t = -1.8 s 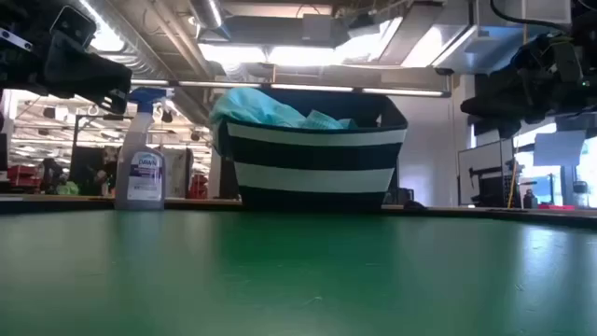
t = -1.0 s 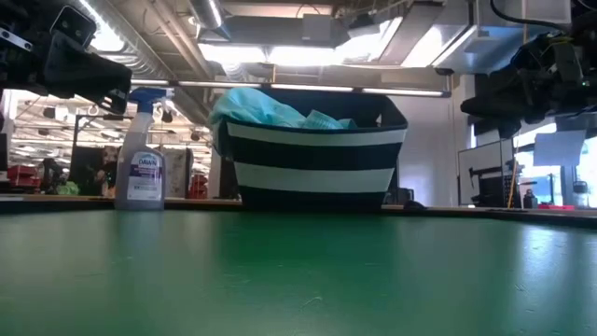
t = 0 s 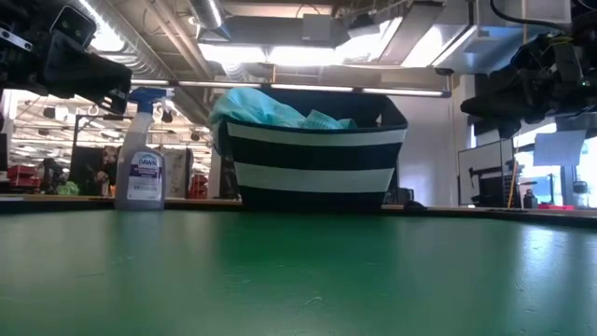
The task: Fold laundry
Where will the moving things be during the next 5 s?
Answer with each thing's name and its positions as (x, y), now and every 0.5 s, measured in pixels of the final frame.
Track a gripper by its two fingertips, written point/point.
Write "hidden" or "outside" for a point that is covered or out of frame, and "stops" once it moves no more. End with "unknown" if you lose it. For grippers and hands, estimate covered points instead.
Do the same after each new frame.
robot's left gripper: (126, 72)/(122, 69) (126, 72)/(122, 69) (126, 72)/(122, 69) (126, 72)/(122, 69) (126, 72)/(122, 69) (156, 31)/(154, 28) (144, 19)/(143, 15) (134, 13)/(135, 10) (137, 17)/(137, 14) stops
robot's right gripper: (463, 108)/(462, 110) (463, 108)/(462, 110) (463, 108)/(462, 110) (463, 108)/(462, 110) (458, 89)/(457, 92) (459, 78)/(459, 82) (415, 66)/(416, 70) (362, 52)/(364, 54) (319, 106)/(330, 109) (316, 137)/(324, 137) (319, 113)/(319, 113)

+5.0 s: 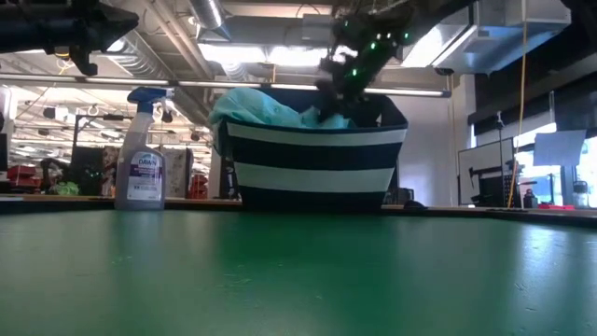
turquoise shorts: (285, 117) (295, 103) (299, 84) (299, 73) (298, 69) (298, 67) (298, 68) (281, 69) (271, 69) stops
robot's left gripper: (137, 18)/(138, 15) (146, 43)/(148, 40) outside outside outside outside outside outside outside stops
robot's right gripper: (319, 113)/(319, 113) (318, 40)/(318, 40) outside outside outside outside outside outside (356, 48)/(357, 56) (344, 105)/(348, 105) (336, 113)/(345, 112)

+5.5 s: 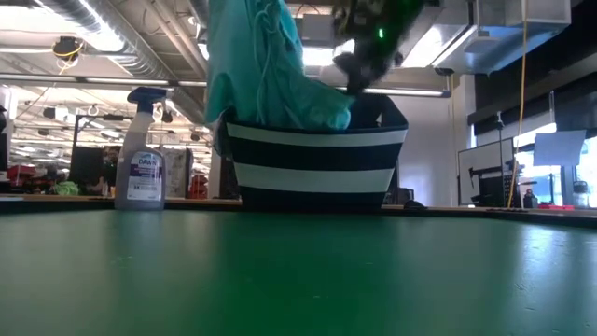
turquoise shorts: (267, 66) (271, 50) (275, 33) (281, 51) (283, 98) (281, 98) (289, 93) (298, 162) (294, 191) (293, 207) (294, 213)
robot's left gripper: outside outside outside outside outside outside outside (187, 49)/(187, 48) (160, 125)/(161, 125) (164, 118)/(175, 116) (185, 145)/(193, 130)
robot's right gripper: (346, 87)/(346, 87) outside outside outside outside outside outside (443, 36)/(443, 36) (410, 136)/(411, 136) (404, 134)/(413, 136) (446, 175)/(450, 181)

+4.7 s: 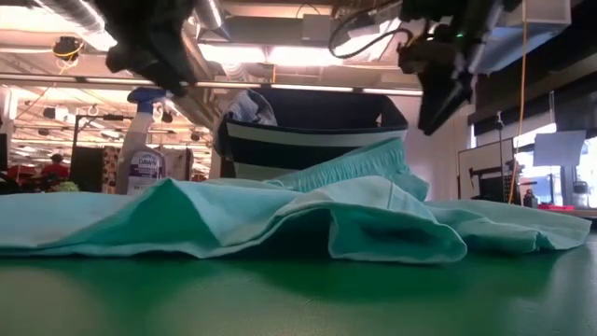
turquoise shorts: (294, 213) (294, 213) (294, 229) (294, 241) stops
robot's left gripper: (188, 94)/(198, 81) (163, 211)/(168, 203) (90, 246)/(85, 241) (75, 167)/(68, 149) (106, 216)/(105, 215) (81, 241)/(77, 244) (183, 132)/(187, 125) (173, 206)/(181, 210) (203, 166)/(211, 166) (218, 134)/(224, 128) (216, 159)/(227, 151)
robot's right gripper: (423, 133)/(428, 138) (463, 199)/(468, 206) (572, 234)/(573, 247) outside (426, 171)/(435, 177) (405, 178)/(419, 177) (422, 156)/(429, 165) (416, 212)/(428, 209) (415, 169)/(427, 169) (476, 141)/(481, 151) outside

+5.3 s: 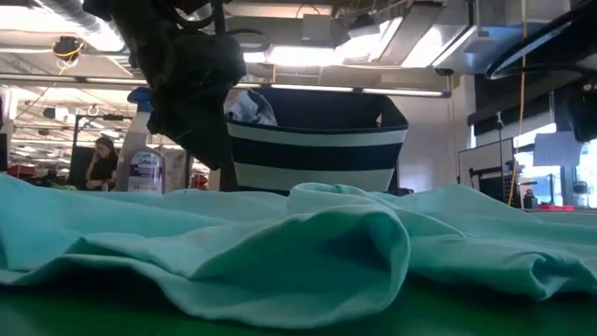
robot's left gripper: (221, 168)/(232, 161) (287, 125)/(299, 104) (282, 165)/(295, 149) (294, 156)/(305, 141) (323, 143)/(335, 129) (326, 191)/(339, 177) (322, 192)/(336, 181) (319, 195)/(332, 185) (318, 196)/(332, 186) (315, 199)/(328, 190) (310, 205)/(322, 196)
robot's right gripper: outside (534, 139)/(529, 173) outside outside (462, 193)/(468, 206) (521, 126)/(508, 150) (510, 186)/(487, 182) (467, 219)/(460, 214) (509, 210)/(508, 210) (471, 191)/(461, 188) (472, 237)/(461, 230)

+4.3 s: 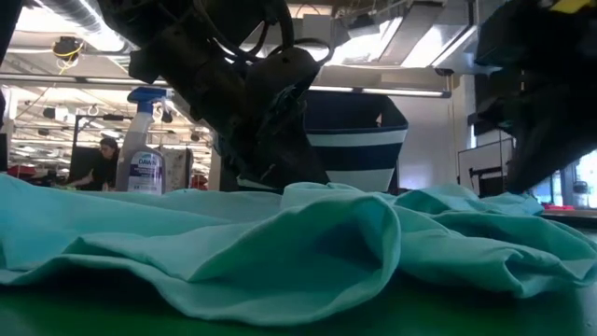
turquoise shorts: (289, 243) (289, 242) (292, 242) (303, 244) (298, 254) (298, 255) (304, 253) (312, 248) (310, 248) (309, 248) (310, 242)
robot's left gripper: (316, 198)/(330, 188) (312, 203)/(325, 193) (310, 206)/(322, 196) (310, 206)/(321, 197) (280, 157)/(289, 133) (145, 188)/(152, 189) (188, 216)/(192, 219) (231, 188)/(234, 193) (229, 132)/(239, 124) (179, 221)/(190, 218) (212, 219)/(207, 225)
robot's right gripper: (503, 191)/(499, 191) (474, 240)/(456, 228) (499, 182)/(496, 182) outside outside (452, 137)/(440, 140) (478, 238)/(477, 237) (415, 182)/(421, 195) (446, 165)/(441, 164) (481, 233)/(474, 231) (524, 226)/(518, 237)

